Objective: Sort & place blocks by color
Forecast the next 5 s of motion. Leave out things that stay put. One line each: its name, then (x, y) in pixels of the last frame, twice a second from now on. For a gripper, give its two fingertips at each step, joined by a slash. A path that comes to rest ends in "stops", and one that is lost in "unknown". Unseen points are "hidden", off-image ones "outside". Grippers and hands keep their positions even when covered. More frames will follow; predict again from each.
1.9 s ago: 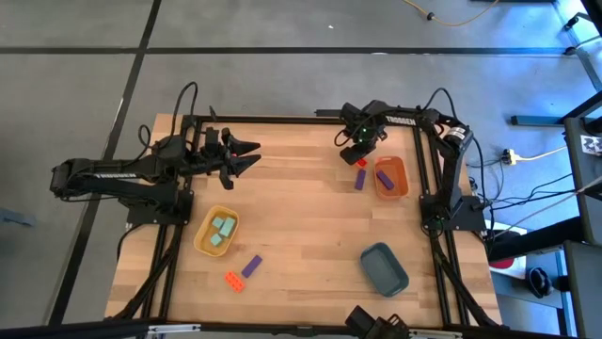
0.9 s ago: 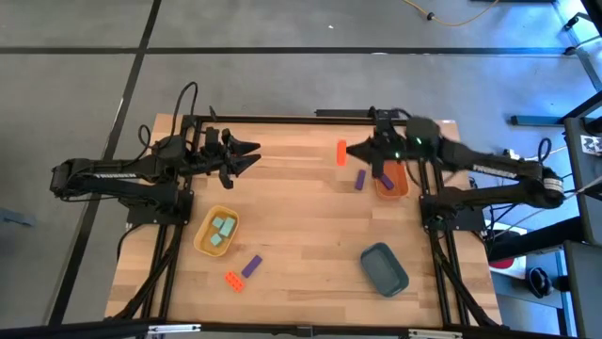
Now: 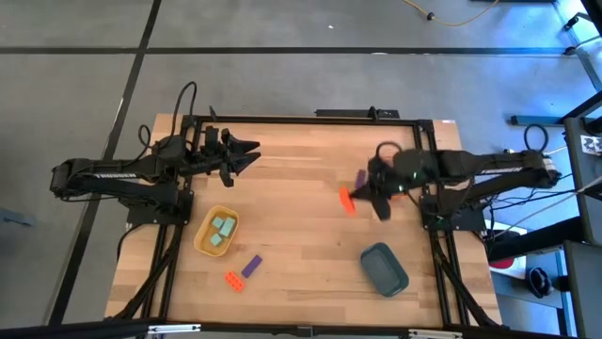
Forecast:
orange studded brick: (347, 200) (381, 265) hidden hidden (389, 260) stops
orange studded brick: hidden hidden hidden hidden hidden hidden (233, 153) (233, 153) (233, 153) (233, 153) (247, 150)
robot's left gripper: (260, 144)/(261, 153) (260, 144)/(261, 153) (260, 144)/(261, 153) (260, 144)/(261, 153) (260, 144)/(261, 153) (261, 150)/(261, 159) (264, 145)/(267, 157) (231, 138)/(240, 143) (230, 148)/(240, 154) (228, 148)/(239, 154) (229, 155)/(240, 161)
robot's right gripper: (350, 197)/(350, 197) (385, 261)/(385, 261) (388, 263)/(388, 263) (387, 263)/(389, 262) (382, 274)/(386, 265) (322, 192)/(322, 183) (319, 170)/(317, 159) (318, 165)/(318, 155) stops

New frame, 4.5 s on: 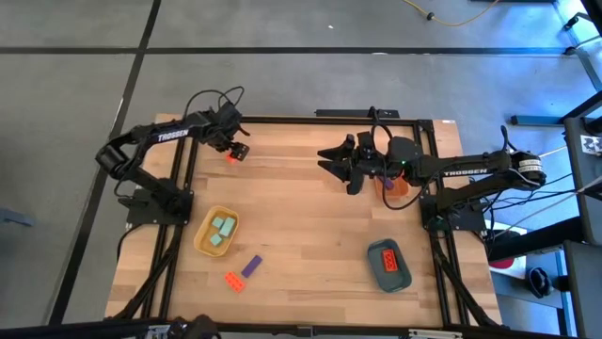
orange studded brick: (233, 153) (247, 150) (260, 146) (276, 155) (294, 174) (302, 178) (303, 181) (310, 180) (326, 187) (344, 212) (374, 250)
robot's left gripper: (228, 148)/(239, 154) (229, 155)/(240, 161) (236, 158)/(241, 161) (280, 160)/(282, 166) (299, 176)/(300, 183) (304, 180)/(305, 188) (306, 183)/(307, 191) (305, 180)/(306, 191) (273, 164)/(272, 178) (254, 153)/(254, 167) (254, 151)/(255, 164)
robot's right gripper: (318, 162)/(318, 153) (318, 162)/(318, 153) (318, 162)/(318, 153) (318, 168)/(317, 157) (315, 181)/(314, 170) (305, 184)/(305, 171) (301, 189)/(299, 177) (301, 187)/(300, 178) (329, 192)/(327, 184) (336, 209)/(334, 202) (373, 259)/(373, 252)

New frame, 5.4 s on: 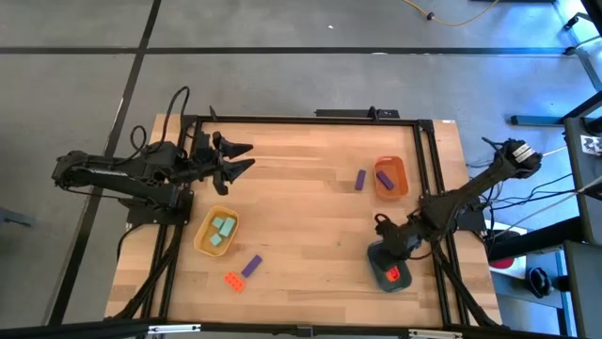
orange studded brick: (389, 270) (386, 267) (383, 265) stops
robot's right gripper: (381, 267)/(387, 263) (375, 258)/(382, 256) (373, 260)/(382, 257) (379, 269)/(388, 261) (330, 203)/(334, 192) (323, 177)/(324, 164) (324, 169)/(332, 161) (348, 170)/(363, 167) (349, 177)/(363, 175) (351, 181)/(365, 181) (334, 185)/(347, 182)

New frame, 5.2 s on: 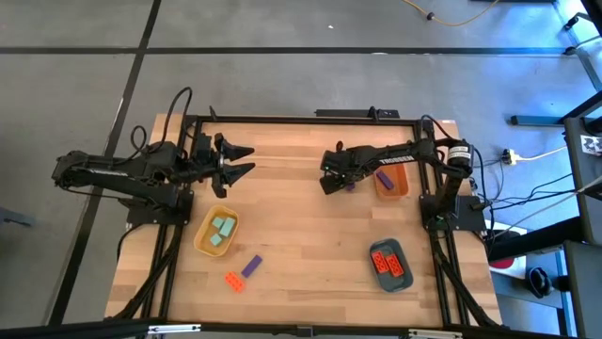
purple rectangular block: (353, 181) (351, 184) (350, 186) hidden (323, 186) (320, 180) (319, 179) (323, 177) (346, 175) (359, 173) hidden
robot's right gripper: (335, 189)/(347, 183) (342, 190)/(347, 188) (344, 191)/(348, 188) (330, 192)/(334, 189) (320, 192)/(323, 188) (318, 181)/(318, 178) (316, 180)/(316, 175) (316, 179)/(315, 174) (322, 180)/(323, 175) (378, 175)/(382, 170) (391, 178)/(397, 176)

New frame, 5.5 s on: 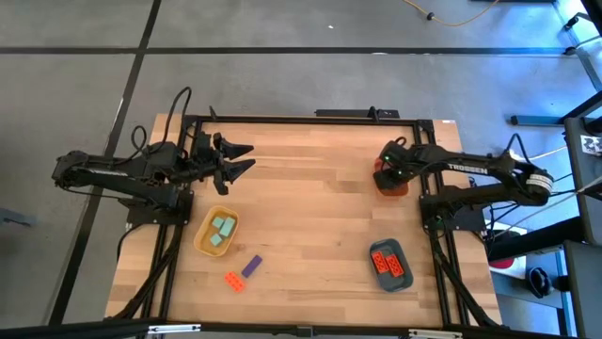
robot's left gripper: (253, 147)/(255, 160) (253, 147)/(255, 160) (254, 148)/(255, 161) (256, 158)/(255, 173) (256, 159)/(255, 174) (256, 159)/(255, 175) (256, 159)/(255, 174) (262, 170)/(260, 184) (254, 238)/(258, 251) (244, 273)/(255, 282) (244, 258)/(256, 267)
robot's right gripper: (389, 180)/(395, 178) (385, 180)/(396, 176) (352, 163)/(358, 156) (349, 174)/(345, 159) stops

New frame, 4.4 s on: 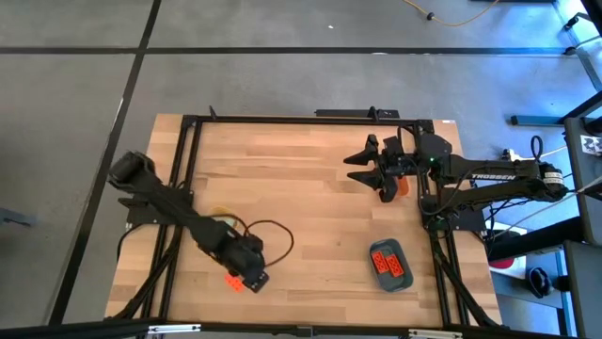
purple rectangular block: hidden hidden (251, 266) (251, 266) (250, 266) hidden hidden hidden (279, 170) (291, 170) (306, 170)
robot's left gripper: (245, 272)/(256, 281) (244, 260)/(256, 268) (247, 257)/(259, 266) (250, 257)/(261, 266) (252, 259)/(256, 262) (261, 240)/(264, 243) (266, 188)/(269, 192) (273, 168)/(274, 172) (279, 165)/(279, 169) (304, 164)/(304, 169) (318, 164)/(317, 168)
robot's right gripper: (348, 174)/(344, 161) (348, 175)/(344, 162) (347, 175)/(344, 162) (347, 176)/(343, 163) (347, 176)/(343, 163) (347, 176)/(343, 163) (347, 176)/(343, 163) (347, 175)/(343, 162) (346, 171)/(343, 159) (334, 179)/(332, 167) (318, 185)/(317, 172)

